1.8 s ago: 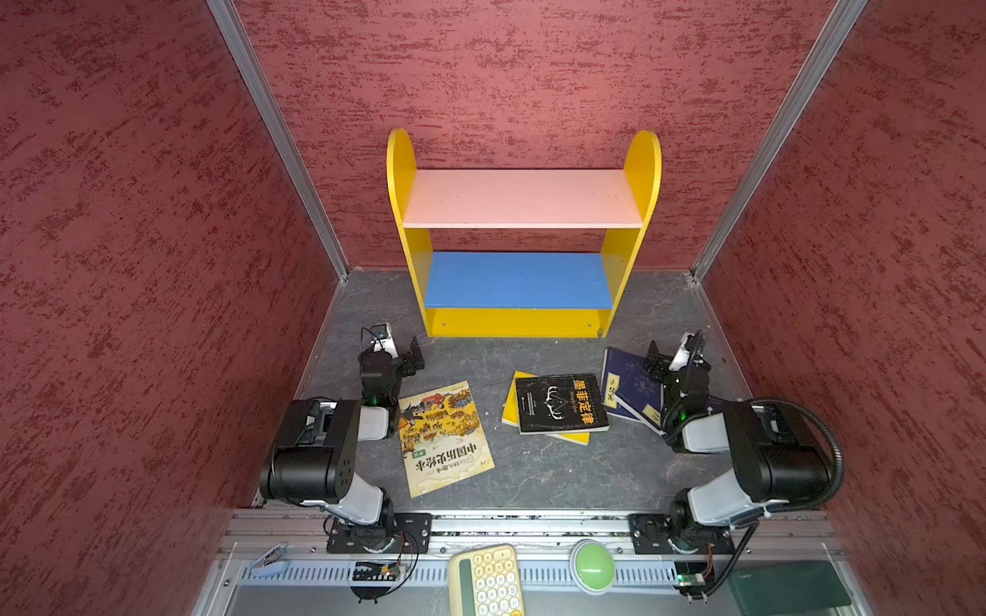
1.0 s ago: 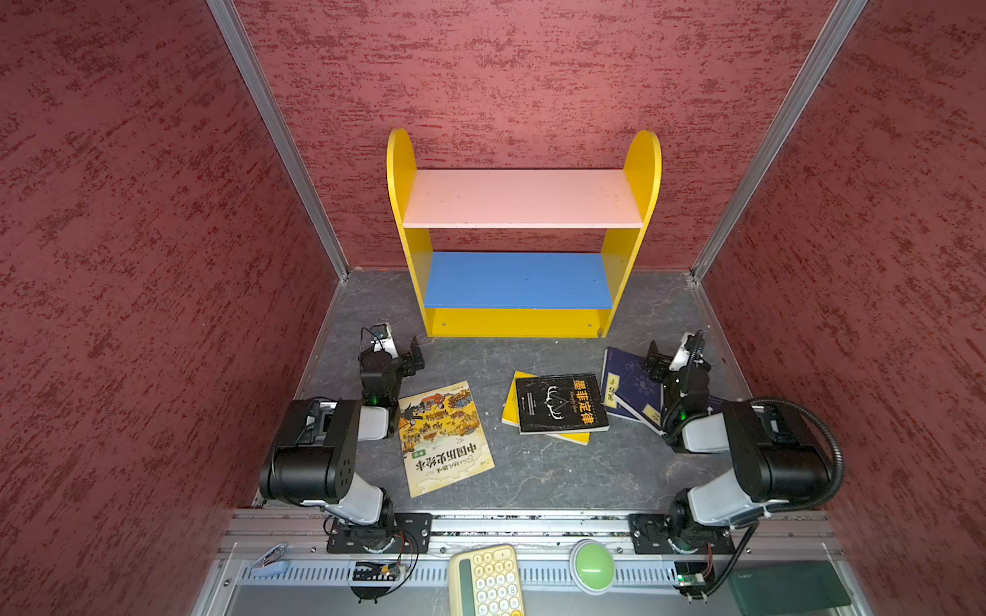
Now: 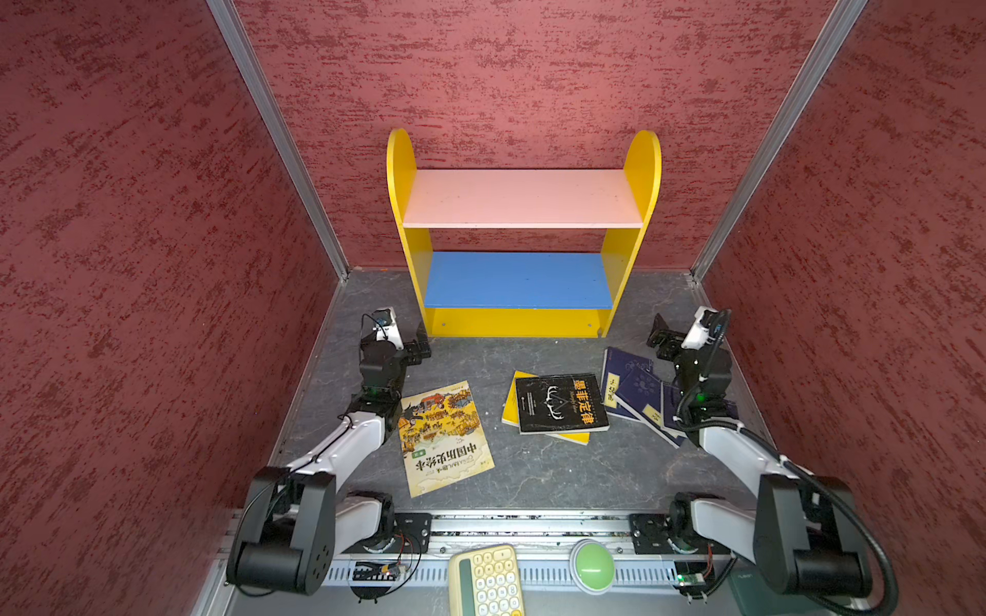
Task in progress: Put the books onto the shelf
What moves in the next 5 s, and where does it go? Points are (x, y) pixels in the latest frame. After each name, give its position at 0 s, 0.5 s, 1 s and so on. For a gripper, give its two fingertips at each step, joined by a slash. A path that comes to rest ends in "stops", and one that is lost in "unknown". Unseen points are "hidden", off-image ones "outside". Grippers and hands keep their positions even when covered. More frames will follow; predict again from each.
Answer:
cream illustrated history book: (444, 437) (444, 437) (444, 437) (444, 437) (444, 437) (444, 437) (448, 436) (443, 421) (456, 412) (467, 403) (477, 394)
robot's left gripper: (382, 329)/(421, 324) (434, 345)/(465, 328) (484, 342)/(513, 325) (414, 394)/(441, 361) (386, 458)/(414, 421) (392, 465)/(420, 431) (406, 456)/(432, 424) (420, 436)/(441, 405) (427, 425)/(444, 395) stops
robot's right gripper: (657, 316)/(695, 324) (622, 309)/(642, 324) (590, 300)/(603, 312) (565, 303)/(584, 318) (538, 323)/(563, 331) (467, 373)/(498, 371) (455, 393)/(488, 394) (446, 393)/(473, 396) (464, 392)/(479, 400) (475, 391)/(480, 394) (485, 389)/(486, 389)

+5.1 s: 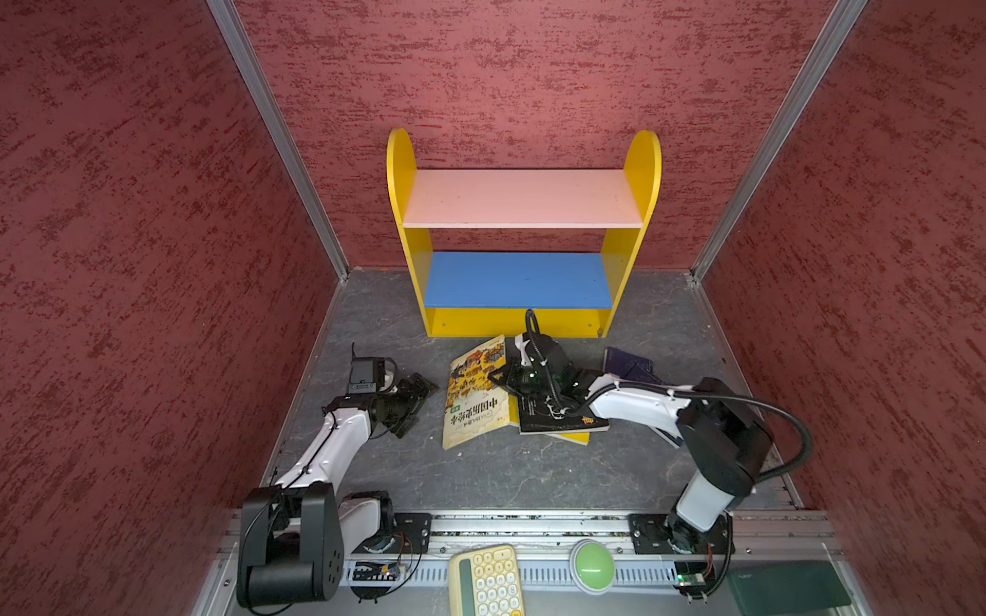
cream illustrated history book: (479, 391) (518, 328) (543, 286) (538, 282) (535, 286) (531, 294) (527, 302) (528, 302) (536, 298) (553, 297) (569, 296)
robot's left gripper: (418, 418)/(438, 389) (436, 379)/(448, 351) (494, 334)/(502, 312) (509, 330)/(516, 309) (519, 311)/(521, 303) (511, 306)/(511, 305) (506, 311)/(506, 311) (508, 316)/(509, 315) (504, 314)/(507, 310) (491, 324)/(501, 306) (524, 328)/(530, 313)
robot's right gripper: (490, 374)/(491, 375) (540, 318)/(540, 318) (566, 285)/(566, 286) (558, 278)/(558, 279) (550, 283)/(550, 284) (560, 284)/(558, 301) (557, 306)/(562, 323) (567, 308)/(567, 316) (570, 306)/(570, 306) (601, 311)/(600, 311) (606, 308)/(606, 309)

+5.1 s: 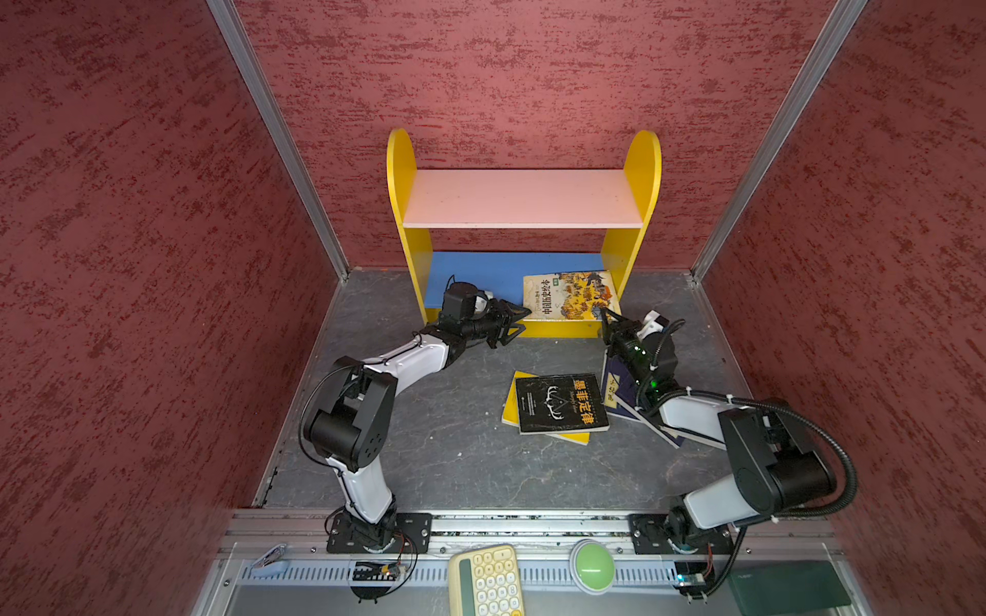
cream illustrated history book: (572, 296) (570, 295) (566, 295) (561, 289) (564, 281) stops
robot's left gripper: (526, 326)/(531, 312) (529, 319)/(531, 313) (527, 317)/(528, 316) (524, 311)/(525, 310) (533, 300)/(534, 299) (533, 299)/(534, 298) (533, 299)/(534, 298) (533, 301)/(534, 300) (533, 305)/(535, 301) (517, 322)/(528, 307) (516, 302)/(530, 289)
robot's right gripper: (605, 309)/(605, 309) (602, 307)/(601, 307) (599, 305)/(597, 317) (632, 289)/(637, 314) (619, 294)/(635, 314) (613, 292)/(633, 310) (605, 295)/(627, 312) stops

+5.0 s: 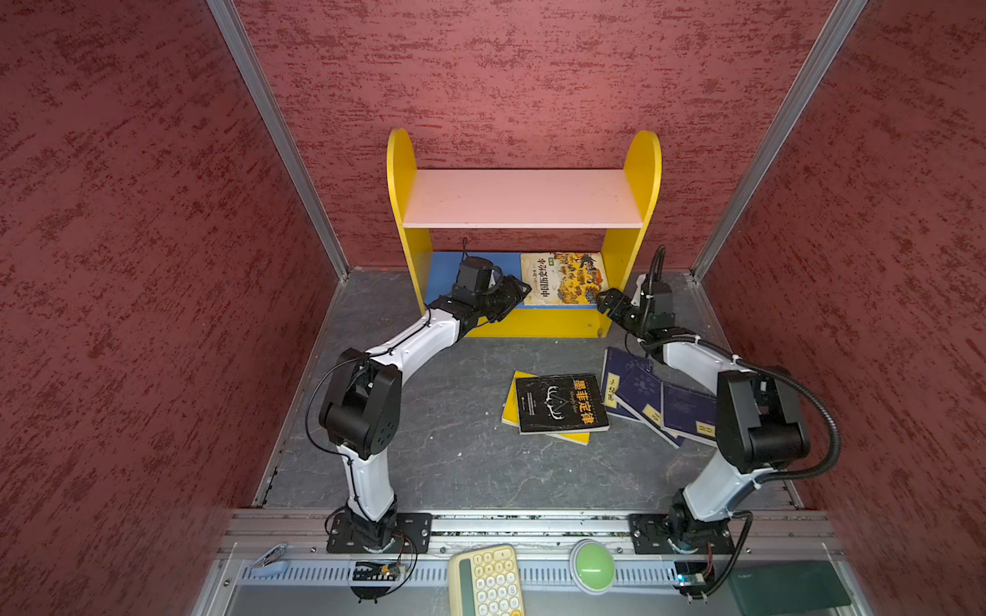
black book with antlers: (561, 402) (561, 402) (561, 402) (561, 402) (562, 402) (564, 398) (564, 388) (557, 370) (542, 365) stops
robot's left gripper: (516, 302)/(530, 289) (503, 332)/(526, 318) (506, 388)/(535, 375) (511, 411)/(538, 398) (519, 410)/(544, 397) (522, 407)/(543, 396) (511, 405)/(534, 391) (490, 357)/(519, 350) (501, 343)/(529, 344) (522, 348)/(532, 347) (524, 353)/(526, 352)
robot's right gripper: (599, 295)/(622, 311) (602, 304)/(627, 319) (594, 362)/(618, 376) (587, 392)/(609, 404) (577, 403)/(594, 413) (581, 395)/(589, 403) (584, 385)/(587, 388) (577, 359)/(579, 360) (571, 355)/(571, 356) (569, 348)/(568, 349) (566, 340)/(563, 345)

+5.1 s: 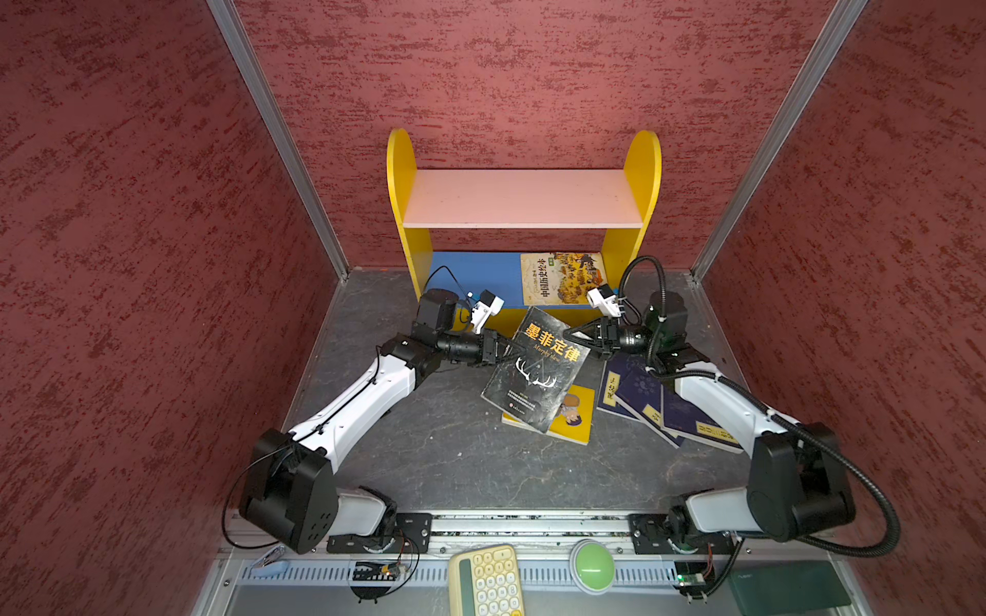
black book with antlers: (536, 368) (524, 328) (516, 294) (521, 275) (525, 274) (524, 281) (529, 301) (530, 308) (529, 300) (543, 288) (562, 274)
robot's left gripper: (522, 353)/(524, 352) (505, 322)/(507, 320) (500, 296)/(502, 293) (503, 274)/(504, 271) (511, 278)/(512, 275) (484, 289)/(490, 271) (452, 317)/(465, 296) (486, 320)/(493, 309) (492, 308)/(494, 306) (515, 297)/(517, 295) (532, 276)/(534, 273)
robot's right gripper: (564, 335)/(562, 342) (568, 318)/(567, 334) (565, 314)/(561, 332) (554, 302)/(549, 320) (547, 295)/(546, 299) (549, 294)/(548, 297) (564, 312)/(563, 314) (565, 321)/(564, 324) (563, 312)/(561, 317) (583, 286)/(583, 305) (616, 292)/(633, 313)

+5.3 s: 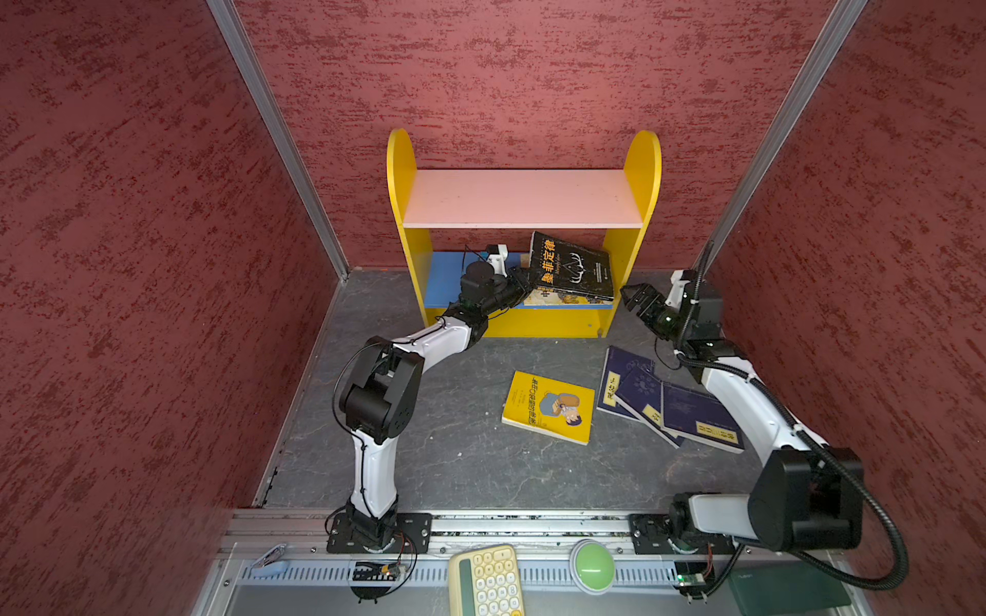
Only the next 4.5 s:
robot's left gripper: (542, 273)/(544, 271) (542, 280)/(544, 277) (547, 277)/(549, 274) (547, 280)/(549, 278) (547, 282)/(549, 279) (546, 284)/(548, 281) (535, 292)/(546, 279) (520, 288)/(534, 275) (528, 285)/(538, 274) (535, 285)/(545, 275)
robot's right gripper: (622, 289)/(644, 308) (617, 290)/(640, 308) (612, 277)/(634, 295) (602, 280)/(625, 297) (595, 277)/(618, 292) (591, 287)/(618, 300) (591, 287)/(618, 300) (589, 287)/(615, 301) (592, 286)/(618, 297) (589, 304)/(617, 313)

